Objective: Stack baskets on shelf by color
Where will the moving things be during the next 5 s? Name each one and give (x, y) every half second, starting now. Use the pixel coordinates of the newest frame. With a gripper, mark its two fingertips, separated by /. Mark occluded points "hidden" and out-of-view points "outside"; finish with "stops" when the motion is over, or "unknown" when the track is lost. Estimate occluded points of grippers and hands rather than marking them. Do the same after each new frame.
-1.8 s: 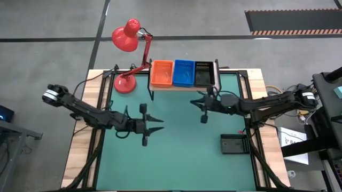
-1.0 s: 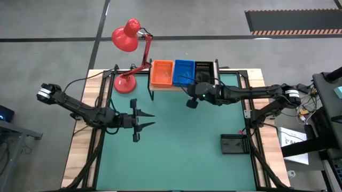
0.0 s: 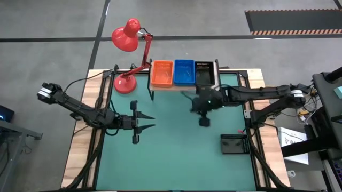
black plastic basket: (235, 144) (235, 144) (235, 144) (232, 144) (219, 144) (206, 145) (195, 127) (199, 92) (205, 71) stops
robot's right gripper: (189, 110)/(189, 110) (220, 144)/(220, 144) (223, 148)/(226, 146) (220, 149)/(226, 146) (216, 152)/(219, 150) (209, 157)/(210, 157) (196, 147)/(196, 147) (202, 108)/(202, 108) (207, 83)/(207, 83) (206, 81)/(206, 81) (206, 81)/(206, 81)

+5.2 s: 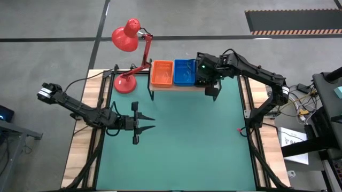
robot's left gripper: (155, 120)/(155, 125) (155, 120)/(155, 125) (155, 120)/(155, 125) (155, 120)/(155, 125) (151, 125)/(150, 129) (137, 119)/(137, 120) (131, 116)/(131, 116) (132, 117)/(132, 117) (134, 119)/(134, 119) (135, 120)/(135, 120) (136, 121)/(136, 121)
robot's right gripper: (205, 80)/(205, 80) (205, 81)/(205, 79) (206, 81)/(206, 77) (207, 80)/(207, 80) (194, 94)/(194, 94) (191, 111)/(191, 111) (204, 108)/(204, 108) (213, 109)/(213, 109) (218, 110)/(218, 110) stops

